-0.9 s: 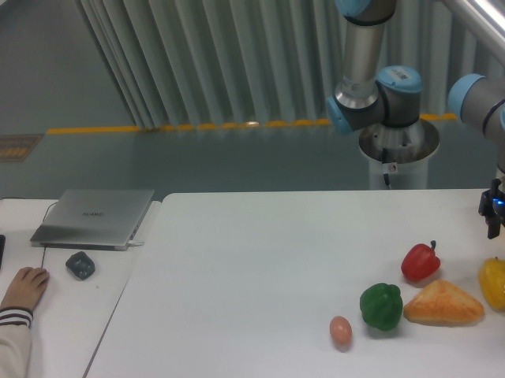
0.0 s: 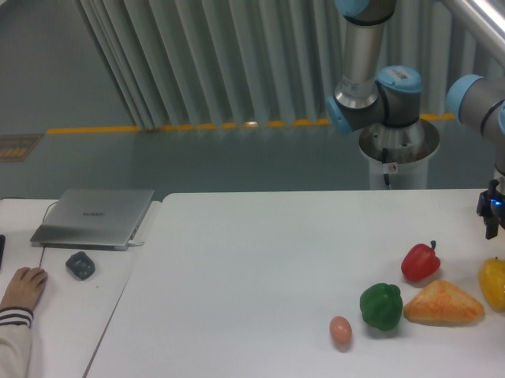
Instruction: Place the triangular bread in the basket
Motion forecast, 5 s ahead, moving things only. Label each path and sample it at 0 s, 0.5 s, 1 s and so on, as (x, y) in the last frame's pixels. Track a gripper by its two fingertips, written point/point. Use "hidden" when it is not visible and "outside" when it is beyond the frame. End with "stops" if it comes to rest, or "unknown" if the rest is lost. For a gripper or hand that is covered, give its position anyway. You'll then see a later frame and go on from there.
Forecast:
triangular bread: (443, 304) (443, 304) (443, 304) (443, 304) (443, 304) (443, 304) (445, 304) (446, 303) (469, 288) (496, 269) hidden
gripper: outside/(492, 237) outside/(491, 237) (502, 277)/(469, 247) (450, 301)/(423, 270) (450, 314)/(422, 282) (449, 317)/(422, 287) (441, 310)/(431, 298) (436, 303)/(436, 303) (457, 289)/(456, 289) (495, 263)/(494, 263) outside

